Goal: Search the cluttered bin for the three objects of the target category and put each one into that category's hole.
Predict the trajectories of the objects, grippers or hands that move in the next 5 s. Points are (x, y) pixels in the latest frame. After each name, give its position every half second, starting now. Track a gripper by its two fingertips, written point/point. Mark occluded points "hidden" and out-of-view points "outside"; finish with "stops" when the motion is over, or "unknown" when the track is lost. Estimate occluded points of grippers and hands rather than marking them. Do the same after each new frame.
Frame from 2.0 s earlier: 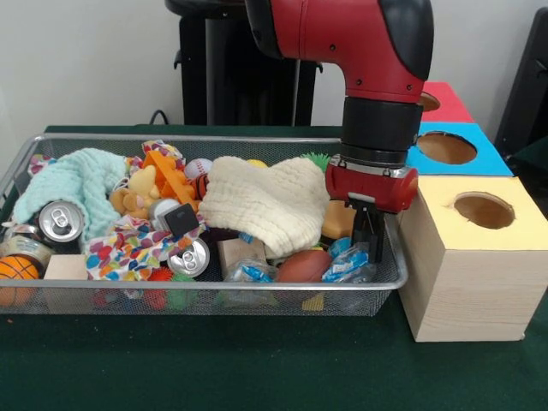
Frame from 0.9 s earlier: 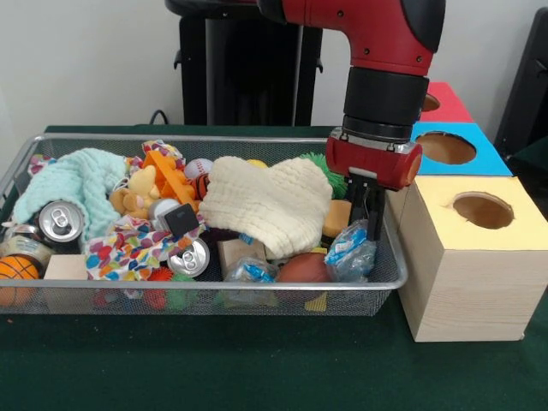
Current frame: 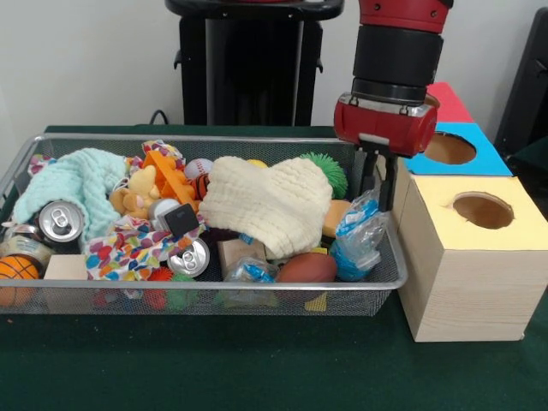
crushed plastic bottle: (361, 231) (373, 211) (381, 195) (396, 176) (411, 156) (431, 139) (456, 132) (474, 124) (471, 120) (463, 119) (450, 117)
gripper: (368, 208)/(366, 208) (382, 185)/(379, 184) (389, 169)/(386, 168) (404, 155)/(402, 154) (414, 134)/(412, 134) (433, 115)/(430, 115) (464, 110)/(462, 109) (484, 102)/(481, 102) (477, 100)/(475, 100) (465, 100)/(463, 99) (457, 100)/(455, 99)

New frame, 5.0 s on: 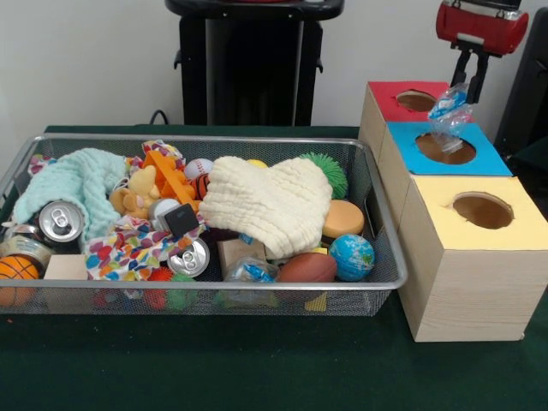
crushed plastic bottle: (250, 279) (250, 279) (250, 279) (250, 279) (250, 279) (250, 279) (248, 279) (222, 279) (200, 279) stops
cream knitted cloth: (268, 205) (268, 205) (268, 205) (268, 205) (268, 205) (268, 205) (266, 209) (266, 219) stops
gripper: (457, 99)/(455, 99) (465, 103)/(437, 94) (461, 95)/(433, 86) (415, 98)/(389, 87) (305, 133)/(283, 118) (284, 183)/(260, 167) (283, 229)/(258, 212) (275, 253)/(248, 236) (271, 263)/(244, 246) (291, 241)/(262, 225) (293, 234)/(261, 219)

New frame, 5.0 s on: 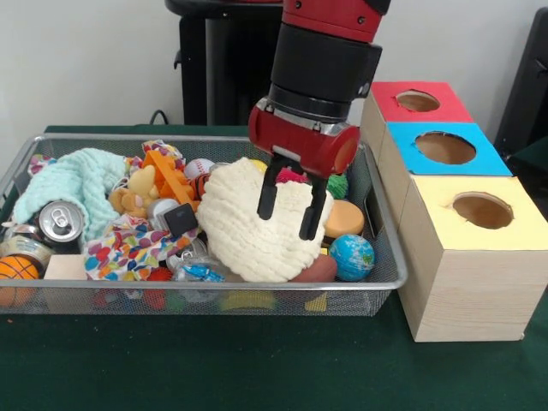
crushed plastic bottle: (200, 279) (200, 279) (200, 279) (200, 279) (200, 279) (200, 280) (202, 283) (206, 287) (208, 288) stops
gripper: (294, 234)/(262, 218) (263, 254)/(232, 237) (206, 262)/(179, 244) (190, 262)/(162, 244) (202, 269)/(174, 251) (213, 274)/(185, 257) (219, 280)/(191, 263) (211, 277)/(198, 269) (214, 276)/(214, 276) (238, 261)/(238, 261) (247, 243)/(247, 243)

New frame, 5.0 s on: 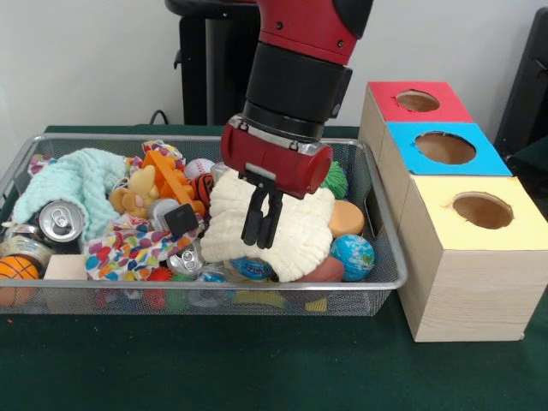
gripper: (247, 243)/(247, 243) (241, 253)/(222, 243) (230, 256)/(198, 239) (227, 265)/(197, 248) (217, 276)/(190, 259) (222, 286)/(195, 269) (224, 285)/(197, 268) (219, 290)/(192, 274) (206, 289)/(185, 277) (206, 286)/(186, 275) (212, 274)/(193, 263)

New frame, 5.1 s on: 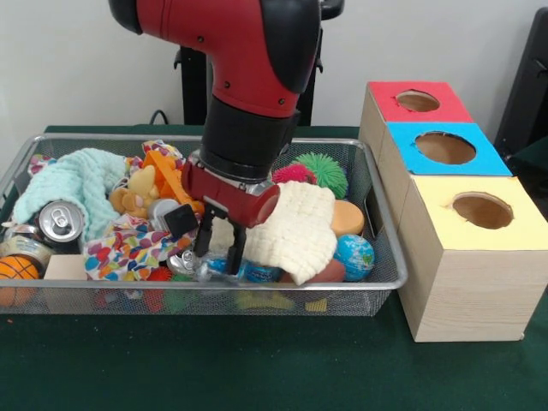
crushed plastic bottle: (219, 274) (242, 263) (260, 253) (254, 251) (241, 253) (250, 239) (271, 218) (304, 192) (346, 162) (378, 141) (402, 120)
gripper: (216, 269)/(197, 258) (233, 251)/(218, 243) (239, 236)/(239, 236) (229, 238)/(229, 238) (220, 250)/(220, 250) (223, 232)/(223, 232) (252, 203)/(252, 203) (283, 175)/(283, 175) (338, 149)/(338, 149) (375, 123)/(375, 123) (398, 100)/(398, 100)

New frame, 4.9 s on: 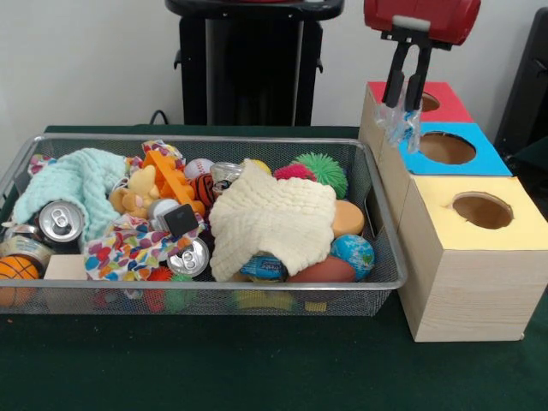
crushed plastic bottle: (399, 121) (415, 116) (433, 118) (450, 129) (457, 137) (462, 138) hidden hidden hidden hidden hidden
gripper: (393, 103)/(393, 103) (408, 101)/(408, 101) (426, 106)/(426, 106) (443, 118)/(443, 118) (444, 131)/(444, 131) (448, 141)/(424, 132) (445, 140)/(414, 129) (437, 137)/(406, 125) (411, 139)/(381, 125) (329, 178)/(302, 161) (291, 219)/(266, 200)

